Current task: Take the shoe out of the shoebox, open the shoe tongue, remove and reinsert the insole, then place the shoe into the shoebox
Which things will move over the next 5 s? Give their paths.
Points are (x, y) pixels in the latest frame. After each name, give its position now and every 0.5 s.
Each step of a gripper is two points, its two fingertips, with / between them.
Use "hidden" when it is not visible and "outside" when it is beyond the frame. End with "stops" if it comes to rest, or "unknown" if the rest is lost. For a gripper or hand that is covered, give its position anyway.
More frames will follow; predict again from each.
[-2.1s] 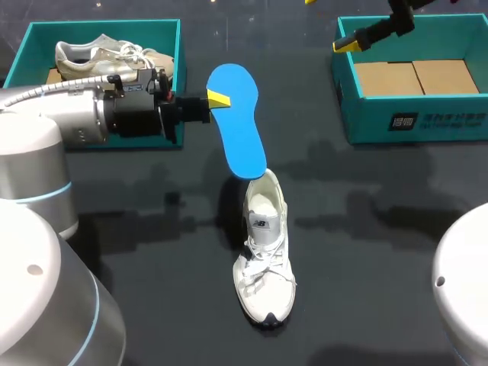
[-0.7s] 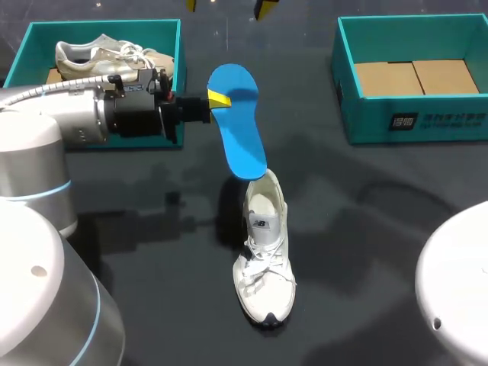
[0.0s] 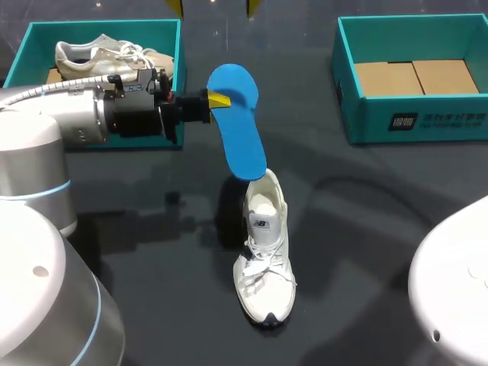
blue and black insole: (238, 122) (238, 122) (238, 122) (238, 122) (238, 122) (238, 122) (238, 122) (238, 122) (237, 113) (233, 90) (228, 76)
robot's left gripper: (230, 105)/(229, 102) (229, 105)/(229, 102) (229, 105)/(229, 102) (229, 105)/(229, 102) (229, 105)/(229, 102) (229, 105)/(229, 102) (229, 105)/(229, 102) (229, 105)/(229, 102) (230, 102)/(230, 99) (226, 80)/(226, 79) (219, 74)/(219, 74)
robot's right gripper: (182, 19)/(242, 16) (211, 9)/(270, 15) (248, 11)/(304, 24) (282, 34)/(329, 56) (305, 46)/(341, 76) (320, 57)/(342, 94) (326, 67)/(335, 105) (326, 73)/(329, 111) (325, 83)/(325, 120) stops

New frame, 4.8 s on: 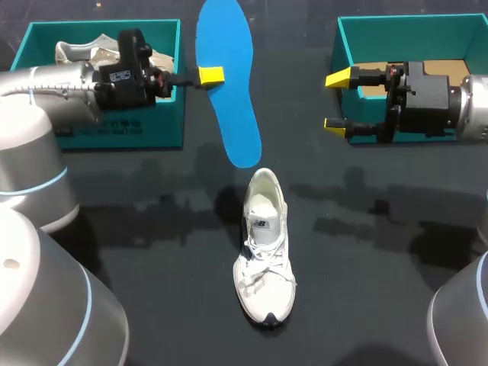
blue and black insole: (229, 78) (227, 72) (220, 62) (216, 63) (213, 73) (224, 82) (235, 91) (245, 102) (248, 106) (252, 109) (252, 109)
robot's left gripper: (223, 74)/(223, 74) (222, 73)/(222, 73) (216, 69)/(216, 71) (214, 73)/(214, 76) (210, 78)/(210, 81) (214, 84)/(214, 87) (226, 91)/(226, 94) (238, 101)/(238, 104) (241, 105)/(241, 107) (245, 107)/(245, 109) (245, 107)/(244, 110)
robot's right gripper: (325, 84)/(324, 121) (325, 84)/(324, 121) (325, 83)/(324, 120) (325, 83)/(324, 120) (325, 83)/(324, 120) (324, 83)/(323, 120) (319, 89)/(320, 123) (308, 89)/(312, 120) (302, 91)/(305, 120) (274, 99)/(281, 127) (264, 103)/(269, 121)

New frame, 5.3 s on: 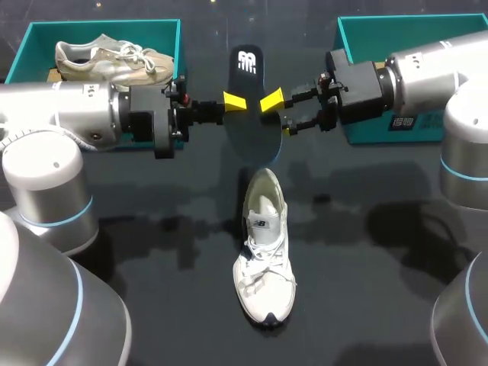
blue and black insole: (252, 108) (254, 109) (256, 111) (259, 111) (267, 109) (272, 101) (273, 98) (283, 98) (290, 100) (282, 107) (273, 114)
robot's left gripper: (245, 107)/(245, 109) (247, 108)/(247, 110) (250, 108)/(250, 111) (250, 107)/(250, 112) (230, 97)/(223, 132) (219, 98)/(208, 140) (210, 95)/(192, 140) (206, 113)/(188, 157) (194, 128)/(185, 169) (207, 158)/(199, 193) (213, 166)/(202, 201)
robot's right gripper: (260, 108)/(265, 126) (253, 113)/(256, 127) (253, 119)/(255, 128) (256, 121)/(256, 123) (267, 120)/(267, 122) (269, 115)/(269, 116) (272, 112)/(272, 113) (279, 112)/(279, 113) (291, 118)/(291, 119) (277, 132)/(277, 132) (271, 140)/(271, 140)

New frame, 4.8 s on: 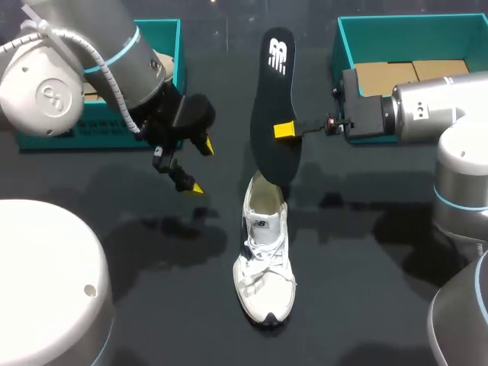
blue and black insole: (276, 111) (269, 118) (262, 126) (264, 133) (265, 135) (267, 137) (267, 133) (266, 134) (265, 138) (265, 145) (265, 152)
robot's left gripper: (207, 157)/(198, 192) (216, 176)/(205, 212) (220, 180)/(209, 216) (225, 186)/(216, 222) (232, 185)/(225, 221) (236, 185)/(228, 220) stops
robot's right gripper: (274, 132)/(274, 133) (262, 148)/(262, 148) (260, 149)/(260, 149) (262, 157)/(262, 157) (262, 159)/(262, 158) (263, 161)/(263, 161) (263, 156)/(263, 155) (262, 157)/(262, 156) (263, 161)/(263, 160) (262, 169)/(262, 168) (262, 176)/(262, 175)

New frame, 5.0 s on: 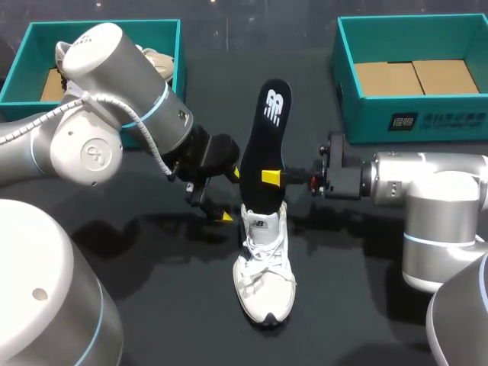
blue and black insole: (265, 153) (267, 166) (266, 173) (264, 178) (261, 183) (261, 180) (261, 179) (262, 180) (262, 185) (256, 201) (256, 209)
robot's right gripper: (262, 176)/(262, 176) (263, 188)/(263, 187) (264, 200)/(264, 199) (262, 207)/(262, 207) (261, 207)/(261, 206) (261, 204)/(261, 201) (259, 199)/(260, 196) (257, 186)/(257, 182) (259, 180)/(259, 179) (257, 203)/(257, 203) (253, 210)/(253, 209)

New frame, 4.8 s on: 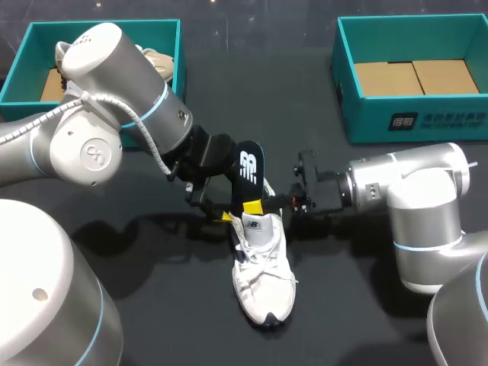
blue and black insole: (253, 210) (259, 209) (262, 209) (264, 211) (265, 217) (266, 225) (264, 231) (265, 230) (266, 233) (266, 237) (266, 240)
robot's right gripper: (242, 210)/(242, 209) (256, 208)/(256, 207) (255, 206)/(256, 203) (254, 197)/(255, 194) (254, 184)/(254, 184) (258, 203)/(257, 202) (255, 208)/(255, 204) (255, 188)/(255, 187) (258, 204)/(258, 203) (255, 207)/(255, 202) (255, 193)/(255, 192)

